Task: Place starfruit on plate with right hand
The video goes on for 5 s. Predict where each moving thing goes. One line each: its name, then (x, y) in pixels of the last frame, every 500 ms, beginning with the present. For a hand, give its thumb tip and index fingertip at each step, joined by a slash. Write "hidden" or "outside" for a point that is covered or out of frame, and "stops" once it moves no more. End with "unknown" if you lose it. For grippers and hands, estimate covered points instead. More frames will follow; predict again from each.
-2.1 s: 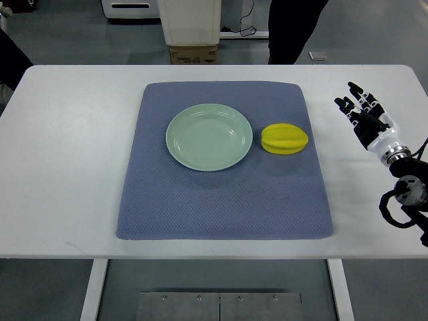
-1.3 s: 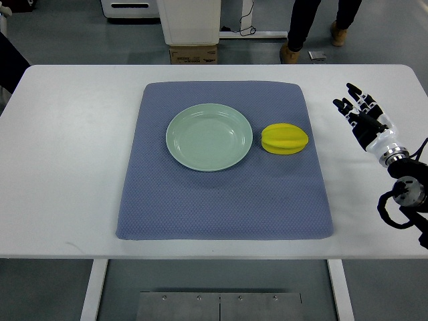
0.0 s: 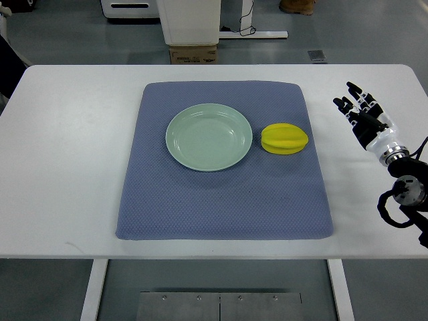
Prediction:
right robot hand: (334, 100)/(348, 83) (336, 98)/(350, 81) (338, 95)/(353, 78) (341, 90)/(356, 74) (333, 88)/(349, 70) (310, 98)/(325, 70) (300, 119)/(308, 87) (289, 140)/(291, 104) (278, 160)/(274, 121) (279, 159)/(275, 122) (278, 154)/(273, 122)

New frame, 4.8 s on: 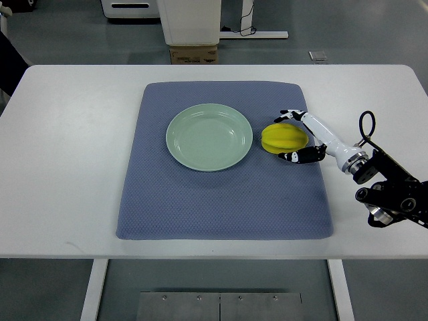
yellow starfruit: (285, 138) (284, 139) (281, 140) (286, 127) (292, 103) (298, 79) (258, 89) (229, 103) (228, 116) (228, 128) (228, 131)
right robot hand: (278, 155)/(274, 121) (277, 153)/(271, 124) (272, 149)/(267, 123) (276, 135)/(274, 109) (282, 111)/(281, 84) (287, 87)/(288, 59) (248, 96)/(247, 69) (219, 113)/(217, 83) (216, 130)/(213, 95) (213, 147)/(210, 107) (253, 124)/(257, 84)

